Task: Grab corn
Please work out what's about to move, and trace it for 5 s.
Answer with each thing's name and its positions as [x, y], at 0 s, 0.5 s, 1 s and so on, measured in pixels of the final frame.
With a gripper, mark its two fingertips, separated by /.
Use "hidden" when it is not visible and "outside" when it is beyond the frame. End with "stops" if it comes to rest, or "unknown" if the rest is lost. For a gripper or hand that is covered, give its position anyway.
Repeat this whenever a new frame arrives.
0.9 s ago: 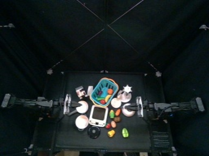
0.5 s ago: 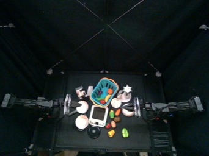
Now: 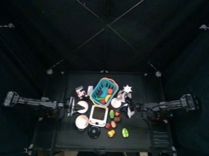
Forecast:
yellow and green toy corn: [112, 114] [112, 114] [112, 114] [112, 114] [112, 114] [112, 114] [111, 112] [109, 110] [105, 111] stops
left gripper: [85, 108]/[85, 109] [85, 108]/[85, 109] [84, 108]/[84, 109] [83, 108]/[83, 109] [83, 108]/[83, 109] [83, 108]/[83, 109] [84, 108]/[84, 109] [84, 107]/[84, 108] [89, 108]/[88, 113] [99, 109]/[98, 116] [102, 108]/[101, 116]
right gripper: [119, 110]/[119, 111] [119, 108]/[120, 112] [114, 108]/[115, 114] [111, 109]/[113, 116] [111, 111]/[114, 116] [110, 113]/[114, 115] [110, 111]/[113, 114] [110, 109]/[111, 113] [107, 110]/[106, 114] stops

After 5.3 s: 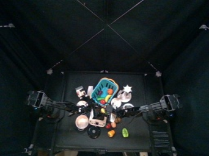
right gripper: [106, 109]/[105, 114] [106, 110]/[106, 114] [106, 110]/[106, 114] [106, 110]/[106, 114] [107, 110]/[107, 114] [107, 110]/[107, 114] [106, 109]/[106, 114] [106, 109]/[106, 114] [106, 109]/[106, 114] [106, 108]/[107, 115] [108, 108]/[109, 117]

